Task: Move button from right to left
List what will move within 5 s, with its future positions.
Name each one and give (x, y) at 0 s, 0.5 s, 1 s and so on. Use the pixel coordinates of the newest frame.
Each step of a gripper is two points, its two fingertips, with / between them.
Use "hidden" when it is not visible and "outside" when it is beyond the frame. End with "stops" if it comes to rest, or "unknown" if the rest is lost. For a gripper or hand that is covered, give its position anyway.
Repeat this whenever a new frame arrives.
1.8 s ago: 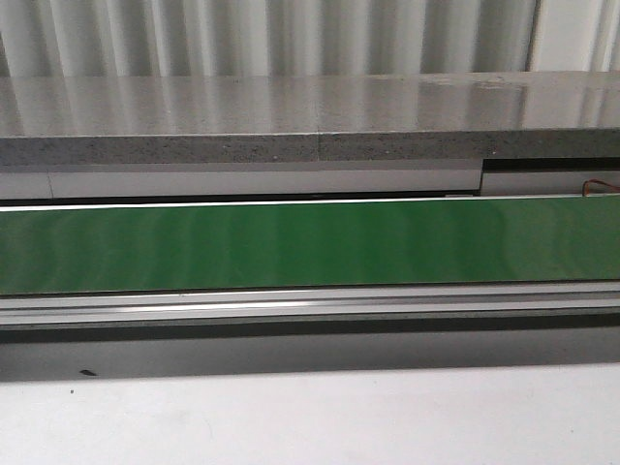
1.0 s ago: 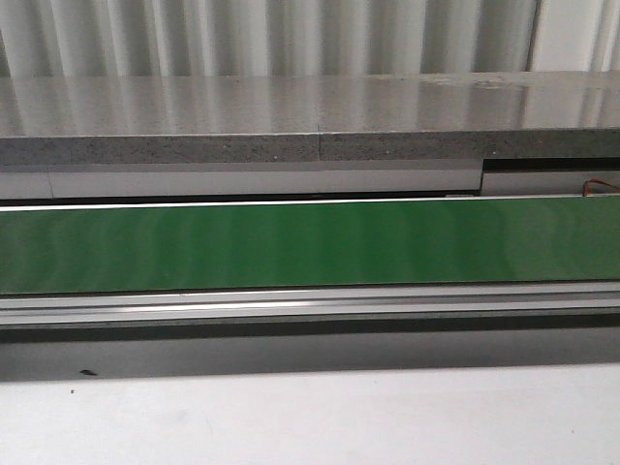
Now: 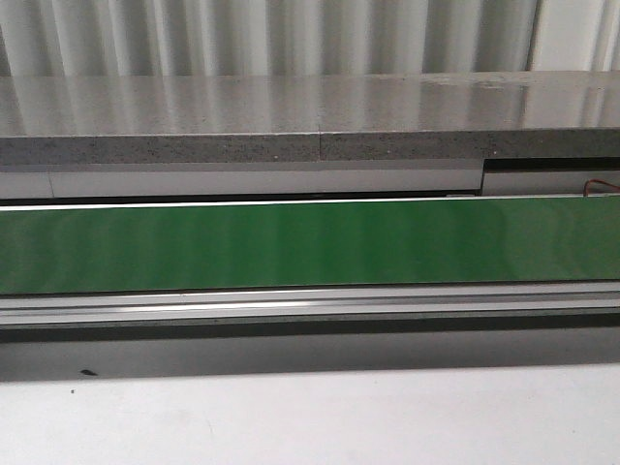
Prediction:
yellow-capped push button: hidden hidden hidden hidden hidden hidden hidden hidden (614, 200) (599, 210) (568, 217)

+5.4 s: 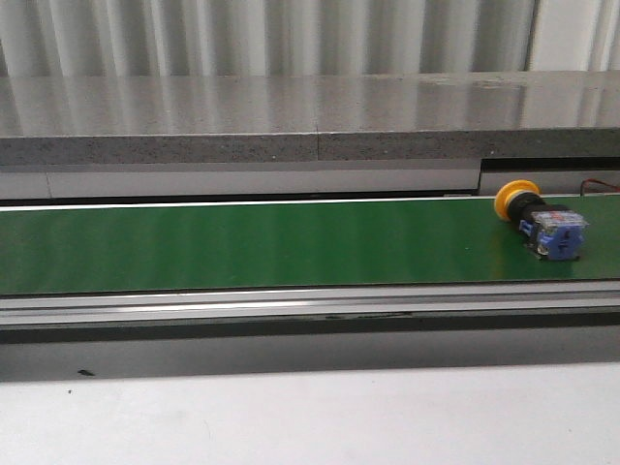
yellow-capped push button: (541, 221) (497, 222) (453, 223) (409, 224) (365, 226) (321, 228) (275, 228) (226, 229) (179, 231) (152, 218) (88, 167)
robot's left gripper: outside outside outside outside outside outside outside/(10, 154) (83, 235)/(176, 207) (116, 273)/(207, 266) (131, 294)/(171, 293) (81, 220)/(119, 220)

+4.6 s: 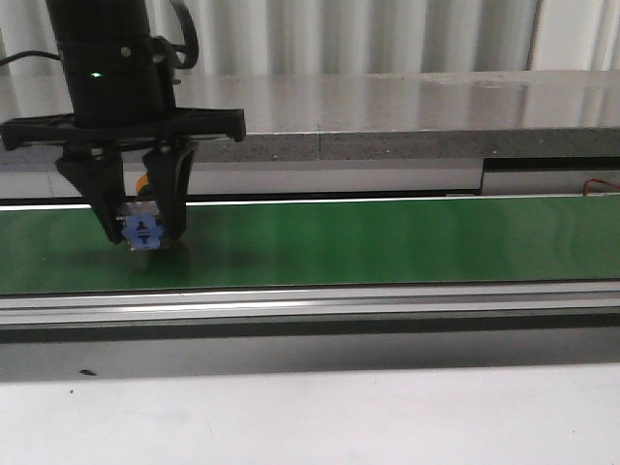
yellow-capped push button: (148, 215) (73, 155) hidden hidden hidden hidden hidden hidden hidden hidden hidden
robot's left gripper: (134, 279)/(174, 278) (55, 214)/(92, 214) outside outside outside outside outside outside outside outside outside

